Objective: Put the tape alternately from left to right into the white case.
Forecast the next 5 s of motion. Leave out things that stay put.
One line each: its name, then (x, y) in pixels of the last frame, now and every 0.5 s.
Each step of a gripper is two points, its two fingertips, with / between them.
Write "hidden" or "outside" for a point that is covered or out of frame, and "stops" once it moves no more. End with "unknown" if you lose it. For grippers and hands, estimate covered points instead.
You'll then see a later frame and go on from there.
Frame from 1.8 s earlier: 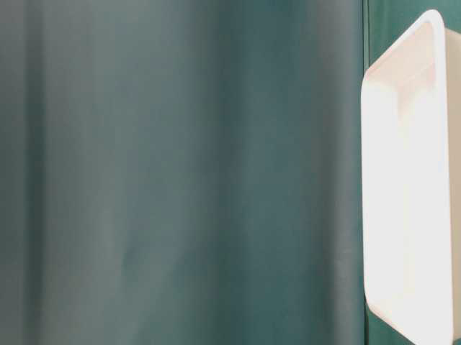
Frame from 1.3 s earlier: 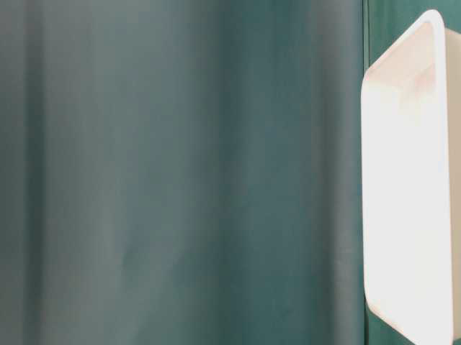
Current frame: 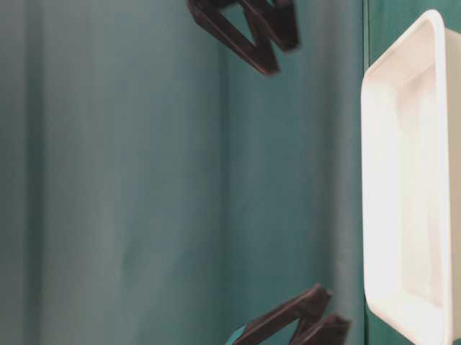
robot's left gripper: (316, 289)/(334, 326) (345, 281)/(369, 309) (353, 288)/(380, 317) (352, 291)/(379, 321) (356, 296)/(383, 327) stops
robot's right gripper: (282, 47)/(275, 71) (340, 119)/(321, 130) (352, 115)/(330, 126) (350, 115)/(329, 126) (356, 89)/(333, 109) outside/(353, 27) outside outside outside outside outside

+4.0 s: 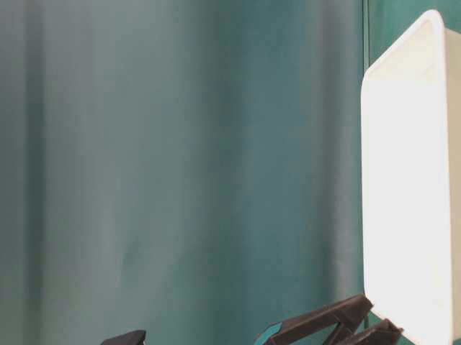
yellow tape roll: hidden hidden hidden hidden hidden (455, 37) (428, 107) (408, 156) (399, 180) (409, 184) (429, 196)
robot's left gripper: (358, 297)/(387, 329) (358, 297)/(386, 329) (358, 298)/(386, 329) (361, 299)/(389, 331) (361, 300)/(390, 333) (364, 302)/(393, 334) (364, 302)/(393, 335) (365, 303)/(395, 335) (370, 307)/(401, 341) stops
robot's right gripper: outside outside outside outside outside outside (402, 111)/(398, 112) (376, 186)/(373, 185) (384, 185)/(381, 183) (385, 186)/(378, 182) (398, 190)/(369, 175)

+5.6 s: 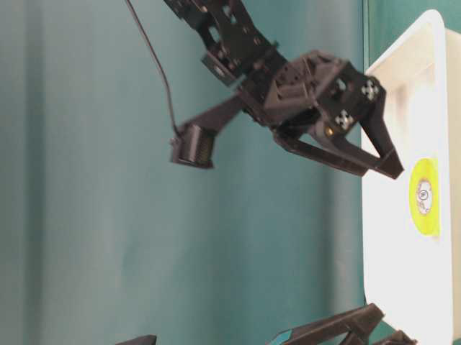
robot's left gripper: (370, 307)/(401, 341) (370, 307)/(401, 341) (370, 307)/(401, 341) (377, 312)/outside outside outside outside outside outside outside outside
robot's right gripper: (393, 181)/(362, 170) (417, 147)/(375, 155) outside/(409, 120) outside/(405, 123) stops

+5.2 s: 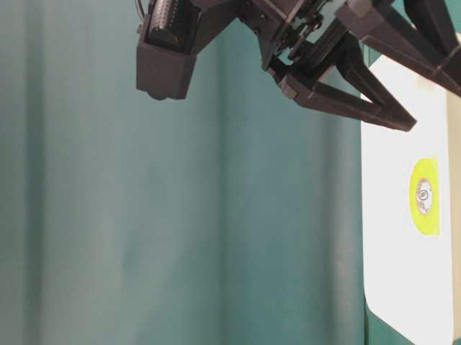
white tape roll: hidden hidden hidden (363, 249) (363, 231) (362, 214) (379, 200) (404, 194) stops
robot's left gripper: outside outside (397, 281)/(409, 289) (328, 238)/(335, 237) (325, 214)/(332, 209) (340, 212)/(346, 206) (344, 211)/(351, 204) (336, 217)/(360, 196) (333, 221)/(356, 202) (327, 238)/(355, 230) (339, 259)/(376, 274)
robot's right gripper: outside/(405, 123) outside/(406, 122) outside/(410, 119) outside/(408, 122) outside/(411, 119) outside/(412, 118) stops

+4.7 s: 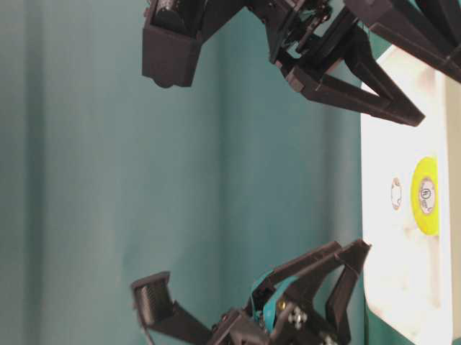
robot's left gripper: (329, 244)/(359, 243) (350, 276)/(394, 305) (363, 308)/outside (364, 308)/outside (363, 308)/outside (363, 308)/outside (364, 308)/outside (364, 308)/outside (363, 308)/outside (364, 308)/outside (370, 314)/outside
robot's right gripper: outside/(413, 118) outside/(414, 117) outside/(413, 118) outside/(449, 118) outside outside outside outside outside outside outside

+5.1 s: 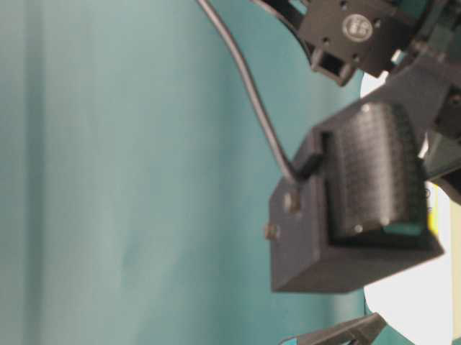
black tape roll: hidden hidden hidden hidden (457, 170) (408, 142) (378, 131) (376, 124) (382, 119) (393, 120) (404, 120)
robot's right gripper: outside outside outside outside outside (423, 143)/(417, 143) (388, 138)/(384, 137) (387, 127)/(383, 125) (389, 130)/(385, 128) (392, 131)/(381, 125) (401, 137)/(372, 121)

